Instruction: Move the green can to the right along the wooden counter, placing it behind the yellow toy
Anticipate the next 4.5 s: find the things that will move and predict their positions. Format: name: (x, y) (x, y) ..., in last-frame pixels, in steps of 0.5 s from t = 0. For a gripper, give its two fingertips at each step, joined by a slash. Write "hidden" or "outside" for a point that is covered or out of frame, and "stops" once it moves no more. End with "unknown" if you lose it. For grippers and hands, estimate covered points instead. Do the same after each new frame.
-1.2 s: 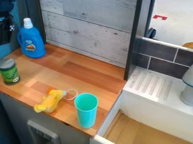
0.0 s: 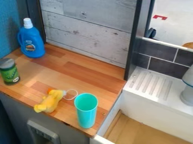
green can: (9, 72) (9, 72) (9, 72) (9, 72) (16, 72) (31, 74) (40, 74) (42, 74) stops
black robot gripper: outside outside outside outside outside (19, 77)/(24, 76) (33, 71)/(37, 69) (39, 65)/(44, 63) (29, 61)/(35, 59) (19, 57)/(26, 55)

